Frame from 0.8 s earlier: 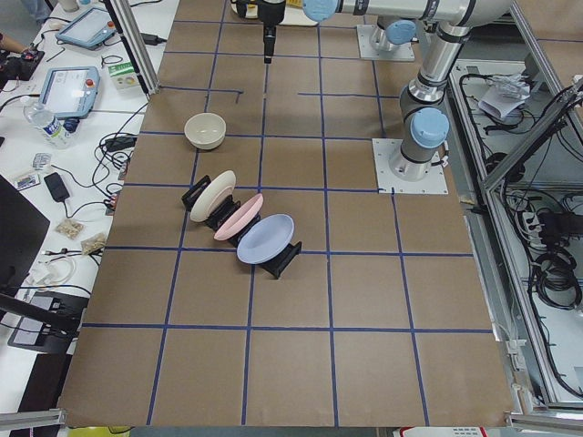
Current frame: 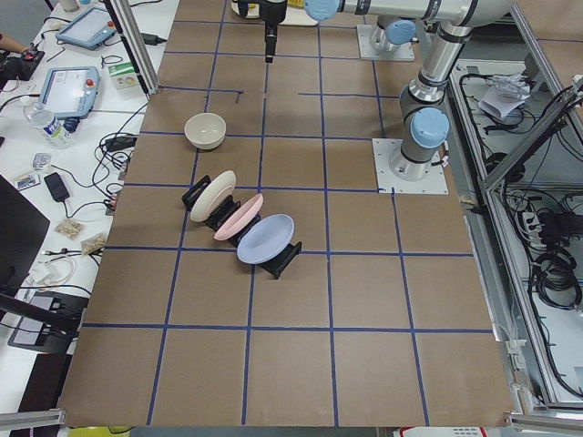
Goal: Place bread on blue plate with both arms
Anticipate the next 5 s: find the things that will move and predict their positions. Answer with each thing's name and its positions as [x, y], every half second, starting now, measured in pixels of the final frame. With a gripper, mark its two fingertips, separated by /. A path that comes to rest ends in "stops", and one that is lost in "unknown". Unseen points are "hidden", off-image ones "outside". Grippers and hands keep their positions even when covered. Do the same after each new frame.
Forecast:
blue plate: [265, 239] [265, 239] [265, 239] [265, 239] [265, 239] [265, 239] [265, 239] [265, 240] [265, 241] [269, 217] [277, 179]
left gripper (near arm): [269, 63]/[270, 57] [267, 90]/[269, 83] [265, 117]/[269, 109] [287, 183]/[272, 171] [294, 227]/[274, 215] [290, 253]/[276, 242] [291, 259]/[281, 251] [291, 256]/[283, 250] [291, 252]/[285, 247] [296, 227]/[290, 223] [303, 190]/[297, 186]

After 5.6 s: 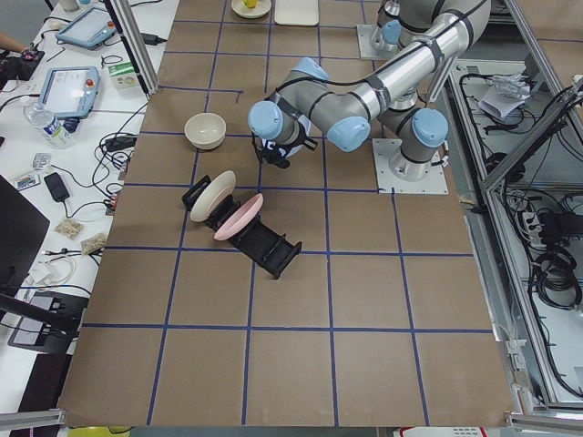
blue plate: [287, 136] [276, 115] [266, 95] [262, 86] stops
yellow ridged bread: hidden hidden hidden [274, 20] [270, 40] [270, 61] [270, 77] [269, 84] stops
left gripper (near arm): [311, 147]/[305, 143] [298, 125]/[294, 120] [285, 102]/[282, 97] [279, 93]/[276, 88] [277, 94]/[274, 88] [271, 87]/[267, 77] [274, 75]/[262, 65] [284, 64]/[261, 57] [283, 67]/[261, 60] [280, 67]/[265, 60] [276, 67]/[268, 61]
right gripper (far arm): outside outside outside [272, 22]/[272, 17] [268, 42]/[267, 36] [267, 63]/[268, 58] [266, 80]/[267, 74] [266, 87]/[266, 80] [268, 88]/[270, 79] [269, 79]/[270, 71] [270, 70]/[271, 63]

